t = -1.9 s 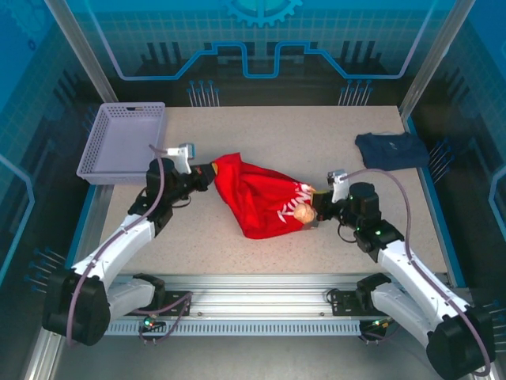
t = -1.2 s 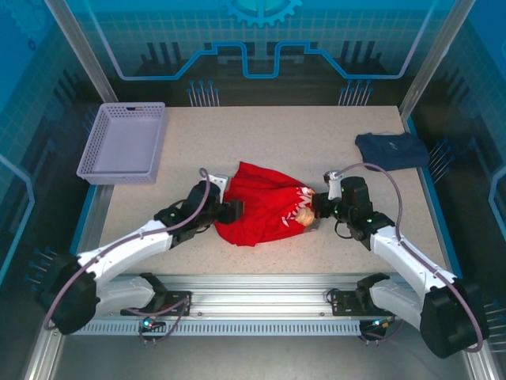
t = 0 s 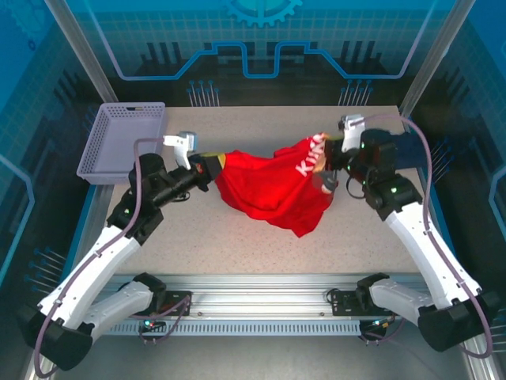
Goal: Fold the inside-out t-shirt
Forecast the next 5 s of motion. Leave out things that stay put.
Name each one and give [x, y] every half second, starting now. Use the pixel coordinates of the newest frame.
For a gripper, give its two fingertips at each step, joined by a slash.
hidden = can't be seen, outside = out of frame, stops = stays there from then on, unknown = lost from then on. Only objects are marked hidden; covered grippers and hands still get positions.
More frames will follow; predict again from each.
robot's left gripper: [224, 156]/[224, 156] [220, 135]/[220, 135] [219, 147]/[219, 147] [217, 148]/[217, 148] [213, 144]/[213, 144] [213, 144]/[213, 144] [207, 156]/[207, 155] [216, 136]/[216, 136] [213, 198]/[213, 198] [214, 205]/[214, 205] [212, 208]/[212, 208]
robot's right gripper: [328, 140]/[328, 140] [306, 125]/[317, 123] [287, 194]/[300, 192] [281, 206]/[281, 206] [302, 161]/[306, 160] [273, 211]/[281, 209] [291, 187]/[291, 187] [313, 139]/[313, 139] [312, 219]/[316, 219] [271, 222]/[283, 213] [274, 214]/[274, 214]

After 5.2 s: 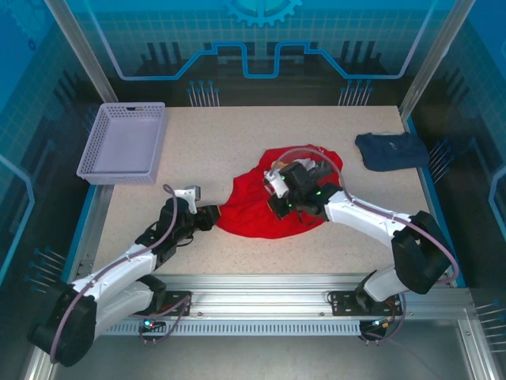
robot's left gripper: [211, 209]/[218, 208] [239, 194]/[256, 202] [264, 197]/[264, 197] [259, 200]/[259, 200] [236, 186]/[248, 191] [266, 206]/[272, 214] [267, 196]/[274, 203] [271, 192]/[271, 192] [264, 188]/[264, 188] [246, 181]/[246, 181] [244, 192]/[254, 195]
robot's right gripper: [271, 202]/[271, 202] [269, 194]/[269, 194] [284, 190]/[295, 184] [279, 202]/[281, 200] [274, 191]/[274, 191] [274, 190]/[274, 190] [276, 188]/[276, 188] [285, 186]/[291, 184] [274, 207]/[286, 197] [281, 196]/[281, 196] [276, 195]/[276, 195]

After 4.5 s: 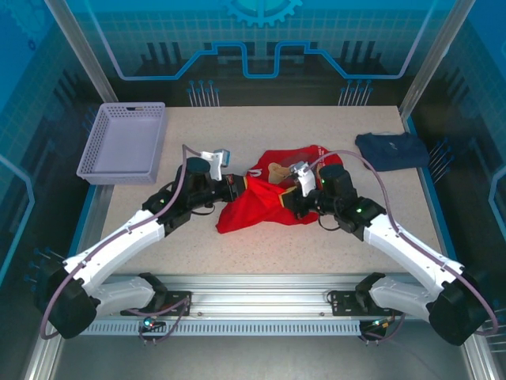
robot's left gripper: [246, 181]/[246, 181] [244, 193]/[254, 196] [258, 194]/[268, 197] [266, 188]/[266, 188] [253, 175]/[253, 175] [253, 178]/[253, 178] [254, 179]/[254, 179] [254, 179]/[254, 179] [253, 179]/[253, 179] [237, 174]/[237, 174] [236, 184]/[237, 184]
robot's right gripper: [281, 196]/[281, 196] [276, 195]/[276, 195] [276, 195]/[276, 195] [278, 195]/[278, 195] [294, 191]/[303, 186] [278, 205]/[282, 200] [275, 200]/[278, 196] [273, 202]/[277, 197] [274, 200]/[274, 200] [287, 196]/[287, 196] [290, 194]/[290, 194]

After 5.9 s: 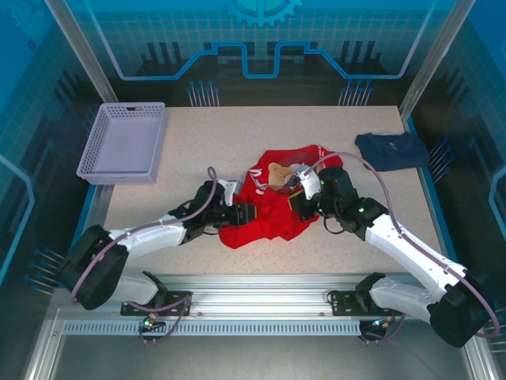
red t-shirt with teddy bear print: [277, 196] [277, 196] [277, 195] [277, 196] [277, 196] [277, 196] [275, 192] [270, 187] [281, 191] [274, 202] [274, 202]
robot's left gripper: [247, 211]/[255, 212] [265, 210]/[274, 214] [263, 208]/[277, 212] [270, 208]/[282, 210] [271, 200]/[281, 201] [268, 200]/[268, 200] [252, 187]/[252, 187] [221, 153]/[221, 153] [215, 197]/[215, 197] [223, 202]/[238, 200] [238, 172]/[254, 169]
robot's right gripper: [290, 199]/[290, 199] [313, 202]/[313, 202] [313, 202]/[313, 202] [312, 201]/[312, 201] [312, 201]/[312, 201] [314, 200]/[315, 200] [308, 194]/[308, 194] [276, 190]/[276, 190] [268, 220]/[268, 220] [294, 196]/[305, 192] [281, 152]/[295, 150]

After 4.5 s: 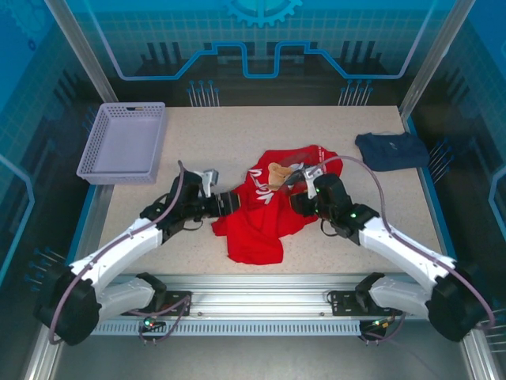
red t-shirt with teddy bear print: [274, 202] [274, 202] [274, 203] [264, 192] [269, 187] [272, 184] [272, 184] [273, 185] [277, 190] stops
robot's left gripper: [224, 203]/[238, 201] [237, 172]/[253, 168] [253, 179]/[259, 178] [247, 155]/[248, 154] [257, 182]/[266, 188] [247, 202]/[263, 209] [258, 212]/[269, 215] [260, 200]/[260, 200] [253, 179]/[253, 179] stops
robot's right gripper: [294, 196]/[305, 192] [281, 152]/[295, 150] [280, 162]/[290, 161] [281, 144]/[281, 144] [307, 150]/[310, 149] [300, 195]/[313, 194] [293, 187]/[306, 186] [312, 173]/[312, 173] [331, 159]/[333, 159] [285, 201]/[300, 193] [265, 203]/[280, 192]

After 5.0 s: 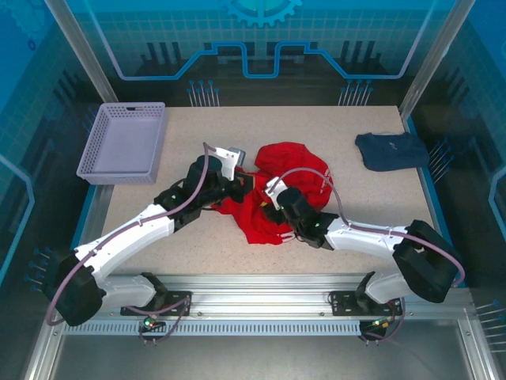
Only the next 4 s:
robot's left gripper: [253, 178]/[253, 178] [237, 167]/[242, 167] [254, 198]/[266, 204] [268, 193]/[270, 194] [271, 188]/[272, 188] [268, 186]/[268, 186] [267, 187]/[267, 187] [257, 179]/[258, 180] [245, 196]/[256, 200]
robot's right gripper: [266, 202]/[280, 192] [286, 186]/[286, 186] [288, 186]/[288, 186] [293, 187]/[293, 187] [302, 180]/[308, 178] [283, 206]/[292, 199] [272, 214]/[278, 209] [279, 200]/[279, 200] [280, 189]/[280, 189]

